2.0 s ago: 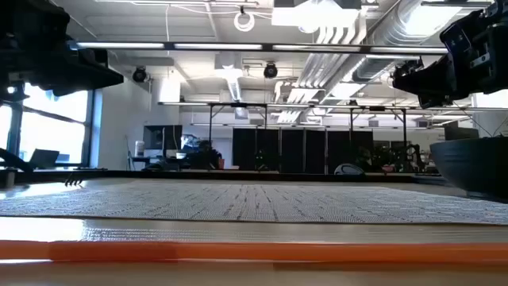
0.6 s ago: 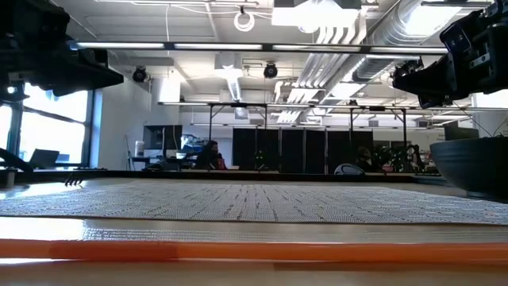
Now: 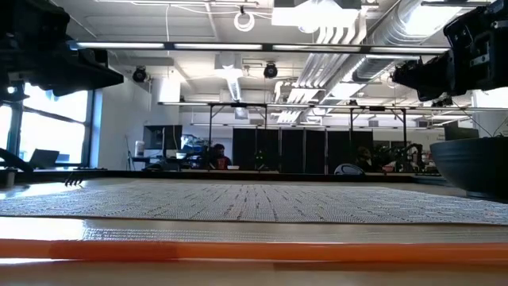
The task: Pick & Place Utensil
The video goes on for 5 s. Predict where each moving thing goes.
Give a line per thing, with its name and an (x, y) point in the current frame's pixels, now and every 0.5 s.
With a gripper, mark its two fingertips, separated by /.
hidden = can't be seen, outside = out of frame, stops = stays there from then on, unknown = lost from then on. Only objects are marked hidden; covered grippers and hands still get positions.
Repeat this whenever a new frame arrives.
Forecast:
robot's right gripper: (393, 75)/(393, 75) (392, 36)/(392, 37) (374, 43)/(374, 44) (363, 85)/(364, 87) (395, 112)/(409, 116) (423, 122)/(442, 123) (446, 134)/(469, 136) (453, 158)/(468, 157) (451, 166)/(459, 165) (455, 166)/(464, 165) (445, 165)/(450, 164)

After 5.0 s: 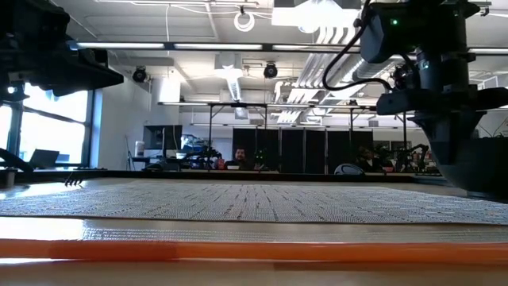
black bowl: (494, 168) (484, 160) (433, 116) (364, 125) (296, 133) (256, 142) (260, 151) (264, 160) stops
robot's right gripper: (445, 165)/(450, 164) (442, 155)/(442, 155) (395, 115)/(395, 115) (306, 118)/(306, 118) (273, 133)/(273, 133) (250, 131)/(250, 131) (269, 154)/(269, 154) (272, 150)/(271, 148) (319, 77)/(303, 86) (501, 140)/(446, 149) outside

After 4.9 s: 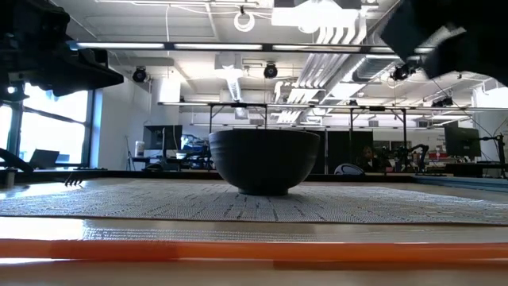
robot's right gripper: outside outside outside outside outside outside outside outside outside outside (336, 61)/(336, 61)

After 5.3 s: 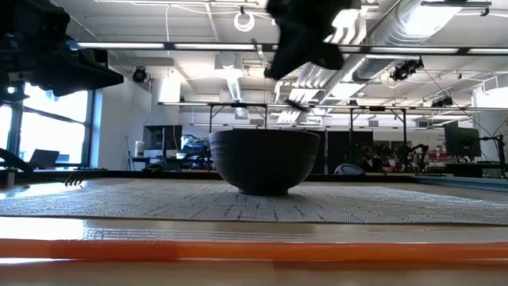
metal spoon: (279, 82) (258, 128) (251, 137) hidden (240, 151) stops
robot's left gripper: (121, 81)/(118, 82) (121, 81)/(118, 82) (121, 81)/(118, 82) (121, 81)/(118, 82) (121, 82)/(118, 82) (121, 82)/(118, 82) (120, 56)/(116, 56) (135, 58)/(133, 56) (142, 95)/(143, 93) (132, 116)/(135, 115) (116, 139)/(133, 135)
robot's right gripper: (271, 78)/(271, 78) (251, 129)/(252, 130) (244, 142)/(245, 143) (240, 141)/(240, 141) (235, 151)/(236, 152) (236, 97)/(242, 101) (241, 40)/(245, 49) (246, 26)/(249, 36) (244, 32)/(247, 40) (252, 22)/(251, 31) (245, 28)/(245, 35)

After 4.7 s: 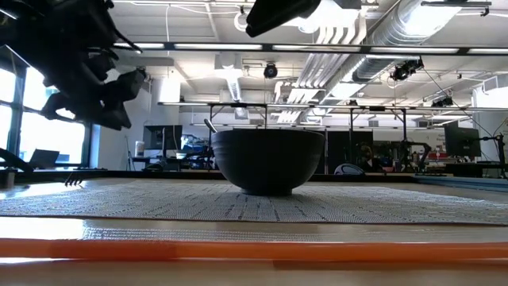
metal fork: (74, 180) (74, 180) (74, 180) (74, 180) (79, 180) (87, 180) (91, 179) (140, 117) (224, 84) (254, 96) (268, 117)
robot's left gripper: (122, 128)/(131, 127) (97, 166)/(118, 165) (77, 177)/(100, 177) (59, 179)/(84, 180) (79, 183)/(89, 183) (89, 185)/(91, 185) (90, 185)/(91, 185) (145, 130)/(146, 130) (235, 77)/(235, 77) (271, 110)/(271, 110) (274, 135)/(274, 135)
robot's right gripper: (250, 26)/(249, 34) (240, 23)/(241, 31) (242, 25)/(242, 32) (238, 59)/(238, 63) (232, 50)/(232, 55) (233, 52)/(233, 56) (242, 48)/(240, 53) (321, 33)/(314, 37) (364, 27)/(354, 31) outside/(363, 1) outside

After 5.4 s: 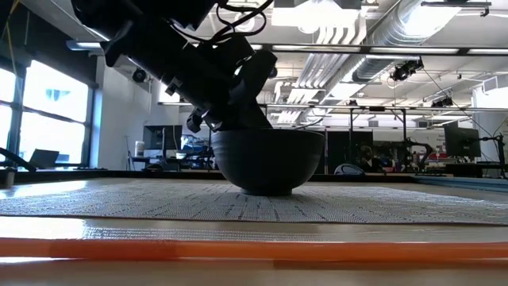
robot's left gripper: (272, 138)/(272, 138) (270, 141)/(270, 141) (263, 148)/(268, 147) (266, 87)/(270, 83) outside outside outside outside outside outside outside

